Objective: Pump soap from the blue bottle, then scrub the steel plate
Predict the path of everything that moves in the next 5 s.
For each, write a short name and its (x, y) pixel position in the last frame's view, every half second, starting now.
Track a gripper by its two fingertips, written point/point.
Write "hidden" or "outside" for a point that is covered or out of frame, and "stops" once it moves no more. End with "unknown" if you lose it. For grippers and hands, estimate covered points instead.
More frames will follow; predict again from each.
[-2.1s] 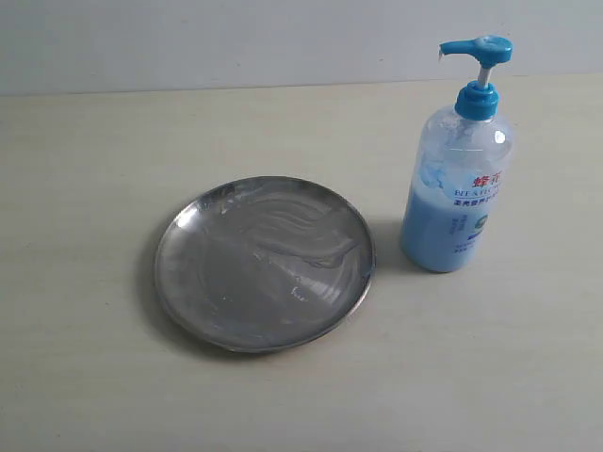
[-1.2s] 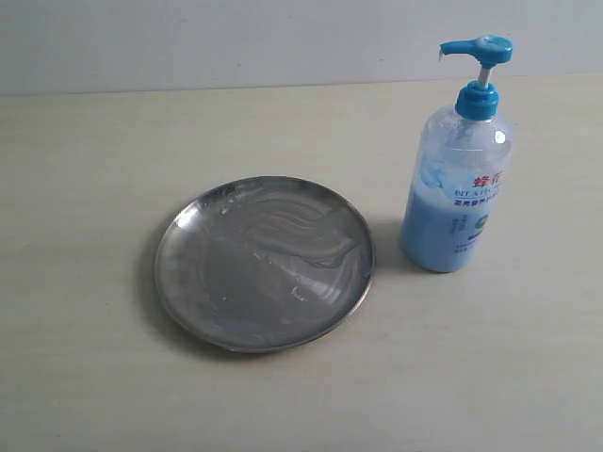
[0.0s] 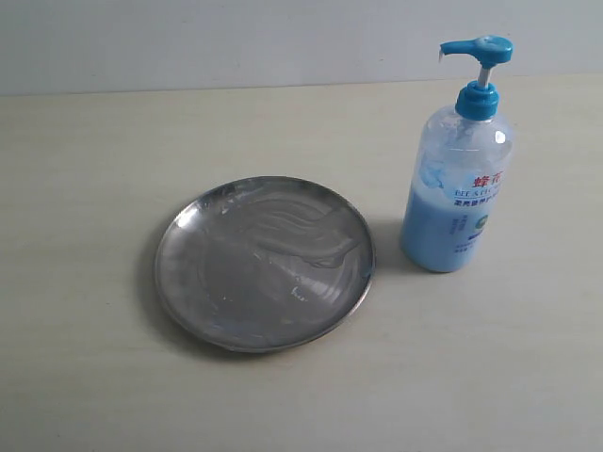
robot's right gripper: outside outside outside outside (572, 214)/(573, 214) (509, 230)/(510, 230) (522, 244)/(522, 244) (517, 228)/(522, 227) (460, 246)/(534, 226) (428, 230)/(510, 210) (407, 209)/(483, 192)

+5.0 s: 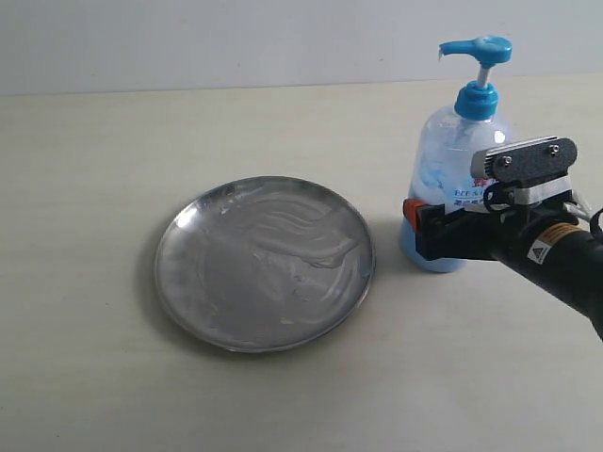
blue soap pump bottle: (456, 175) (449, 173) (455, 180) (457, 175) (450, 182) (429, 205) (413, 220) (409, 220) stops
robot's right gripper: (407, 209)/(483, 192) (402, 192)/(471, 176) (406, 196)/(476, 180) (415, 186)/(490, 163) (394, 219)/(475, 185) (383, 244)/(466, 204) (378, 245)/(460, 207) (379, 248)/(459, 209) (374, 245)/(452, 204) stops

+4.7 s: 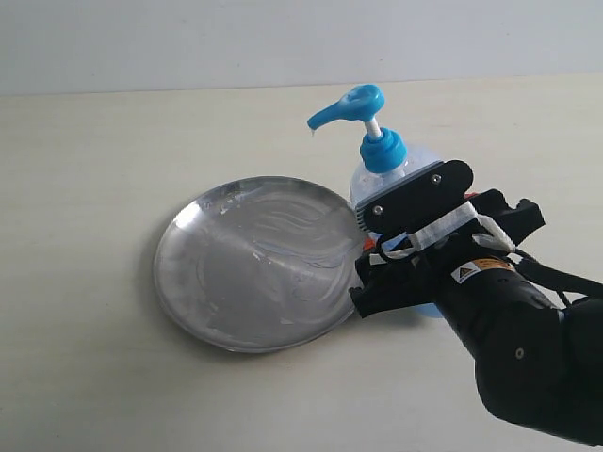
robot's left gripper: outside outside outside outside outside outside (25, 147)/(26, 147) (134, 54)/(135, 53) (292, 28)/(293, 28) (368, 49)/(369, 50) (361, 78)/(362, 78)

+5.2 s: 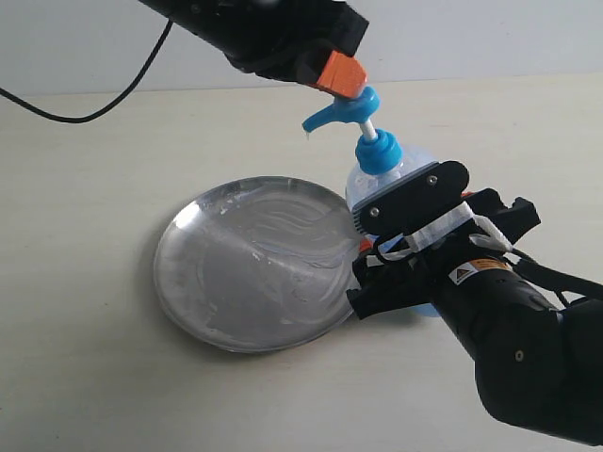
blue soap pump bottle: (402, 218) (401, 218) (401, 218) (401, 218) (401, 218) (400, 218) (395, 217) (390, 216) (399, 212) (437, 194) (475, 185)
robot's left gripper: (361, 85)/(362, 85) (359, 93)/(360, 93) (361, 103)/(362, 103) (363, 116)/(364, 116) (354, 124)/(355, 124) (348, 140)/(349, 140) (324, 223)/(325, 224) (277, 157)/(278, 157) (255, 72)/(256, 73) outside outside
robot's right gripper: (369, 243)/(448, 202) (368, 243)/(446, 202) (368, 242)/(446, 202) (370, 241)/(448, 201) (367, 241)/(444, 199) (370, 241)/(446, 197) (357, 241)/(431, 194) (359, 240)/(435, 195) (360, 239)/(437, 196) (384, 190)/(479, 162) (426, 205)/(522, 187)

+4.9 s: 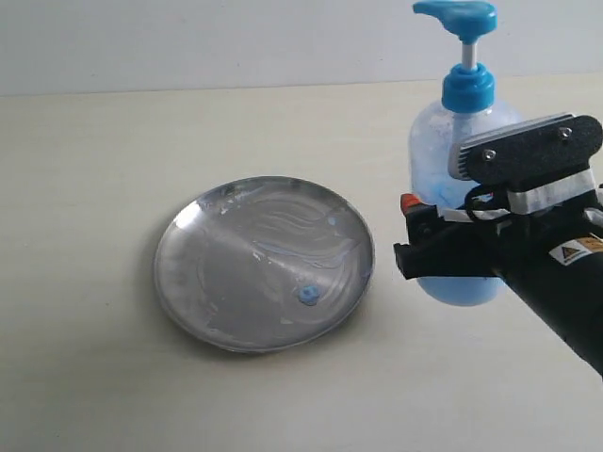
blue soap pump bottle: (464, 181) (500, 196) (520, 210) (530, 218) (526, 219) (527, 227) (523, 228) (521, 229) (522, 230) stops
robot's right gripper: (409, 196)/(505, 171) (442, 205)/(536, 189) (457, 213)/(547, 197) (472, 225)/(562, 214) (467, 232)/(556, 219) (467, 241)/(555, 224) (464, 243)/(552, 225) (462, 242)/(555, 223) (456, 234)/(558, 220) (468, 226)/(572, 217) (497, 256)/outside

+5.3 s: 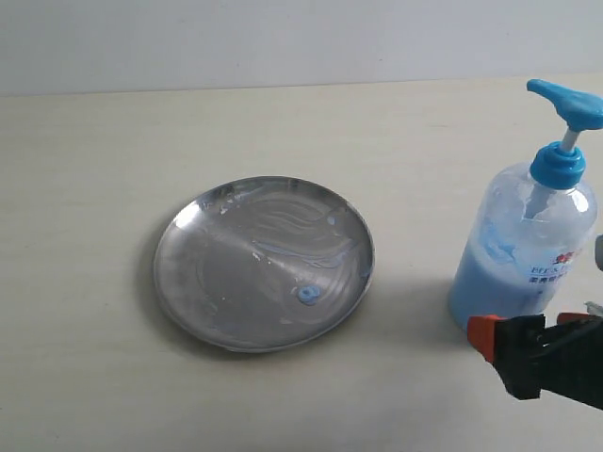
robot's left gripper: outside outside outside outside (130, 227)/(131, 227) (205, 240)/(206, 241) (282, 272)/(282, 273) (301, 291)/(301, 291) (310, 299)/(311, 300) (323, 283)/(324, 283) (309, 306)/(310, 307)
robot's right gripper: (474, 329)/(564, 329) (518, 325)/(519, 325) (596, 213)/(596, 213) outside outside outside outside outside outside stops

